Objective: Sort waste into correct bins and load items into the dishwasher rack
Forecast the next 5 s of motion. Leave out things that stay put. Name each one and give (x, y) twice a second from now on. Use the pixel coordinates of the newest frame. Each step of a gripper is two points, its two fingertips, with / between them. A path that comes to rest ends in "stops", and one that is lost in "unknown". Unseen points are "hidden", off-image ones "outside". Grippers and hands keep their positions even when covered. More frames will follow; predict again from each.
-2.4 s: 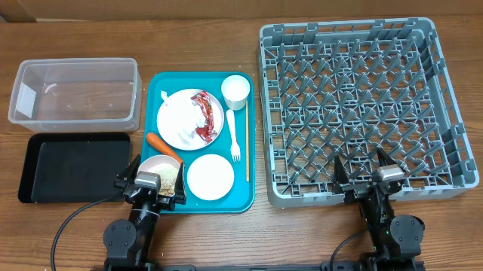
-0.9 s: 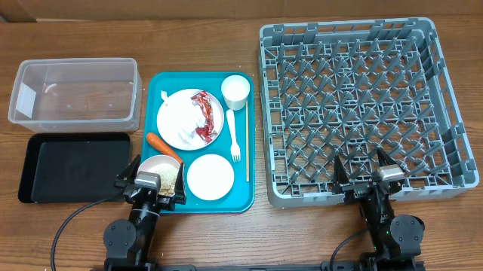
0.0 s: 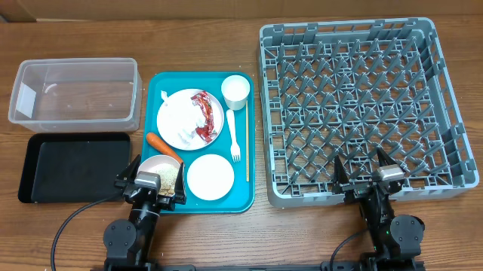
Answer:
robot's left gripper: (141, 156)/(181, 163) (141, 156)/(181, 163) (140, 156)/(180, 163) (143, 153)/(184, 162) (119, 141)/(171, 156) (131, 132)/(179, 143) (151, 125)/(188, 123) (146, 131)/(175, 118) (167, 129)/(192, 119) (173, 132)/(195, 122) (183, 132)/(183, 132)

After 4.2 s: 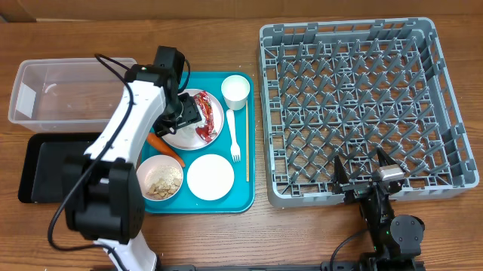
crumpled white napkin: (184, 125) (183, 120) (183, 114) (182, 109) (153, 88) (154, 87) (163, 95) (183, 118) (193, 126) (194, 124) (195, 121)
twisted white napkin: (181, 111) (182, 109) (184, 107) (185, 105) (157, 83) (159, 81) (161, 81) hidden (196, 119) (195, 117) (194, 114)
red foil wrapper: (203, 117) (200, 116) (198, 116) (195, 116) (195, 116) (195, 116) (194, 116) (194, 117) (192, 118) stops
robot's left gripper: (170, 131)/(192, 121) (180, 131)/(189, 127) (181, 113)/(181, 113) (179, 106)/(179, 106) (138, 86)/(138, 86) (112, 95)/(112, 95) (182, 89)/(182, 89) (190, 118)/(190, 118) (184, 126)/(196, 124) (190, 124)/(190, 124) (184, 108)/(193, 106)

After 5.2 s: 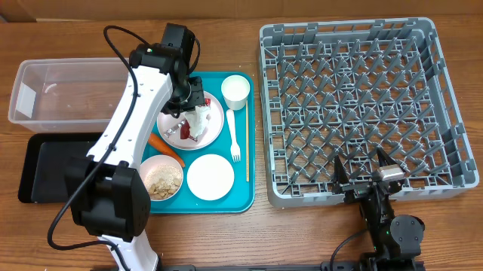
crumpled white napkin: (195, 120) (194, 113) (167, 81) (81, 96) (74, 95) (76, 106) (77, 113) (71, 114) (68, 114) stops
twisted white napkin: (193, 114) (192, 111) (183, 110) stops
robot's left gripper: (188, 107)/(189, 107) (187, 99)/(187, 99) (149, 74)/(149, 74) (69, 84)/(70, 84) (61, 84)/(61, 84) (66, 97)/(66, 97) (65, 111)/(75, 103) (49, 103)/(72, 88) (96, 82)/(110, 73) (176, 96)/(192, 92) (176, 112)/(200, 108)

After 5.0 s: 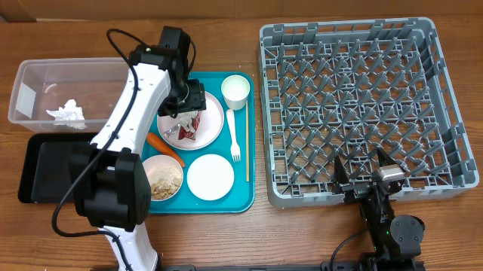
twisted white napkin: (182, 110) (182, 112) (181, 115) (181, 116) (182, 111) (177, 96) (143, 80) (108, 63) (109, 85) (110, 101) (107, 103)
red foil wrapper: (189, 118) (189, 118) (189, 118) (189, 118) (190, 120) (193, 122) (196, 122) stops
robot's left gripper: (176, 112)/(200, 108) (175, 124)/(198, 119) (172, 124)/(191, 119) (179, 123)/(184, 122) (182, 124)/(182, 123) (180, 102)/(180, 102) (160, 72)/(160, 72) (110, 66)/(110, 66) (105, 88)/(106, 88) (100, 101)/(105, 98) (98, 80)/(113, 71)

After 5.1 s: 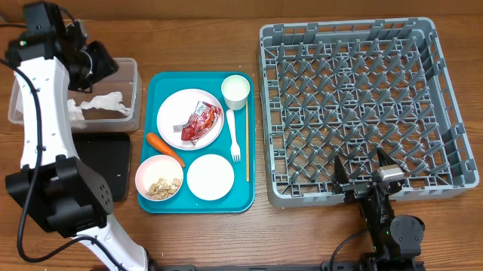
red foil wrapper: (199, 123) (199, 123) (199, 123) (199, 123) (196, 126) (193, 115) (149, 101) (90, 91) hidden hidden hidden
robot's left gripper: (106, 75)/(120, 66) (176, 97)/(193, 94) (189, 130)/(208, 131) (189, 135)/(209, 136) (196, 141)/(202, 141) (198, 132)/(198, 132) (170, 90)/(170, 90) (99, 87)/(99, 87) (60, 89)/(60, 89) (71, 96)/(71, 96) (75, 99)/(75, 98)

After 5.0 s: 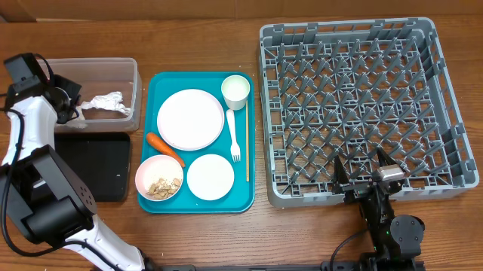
robot's left gripper: (75, 99)/(75, 98) (75, 100)/(78, 93) (72, 68)/(77, 58) (132, 99)/(141, 93) (165, 126)/(170, 125) (176, 132)/(177, 132) (176, 149)/(176, 148) (174, 158)/(180, 154) (171, 161)/(181, 155) (171, 166)/(181, 159) (173, 169)/(181, 164)

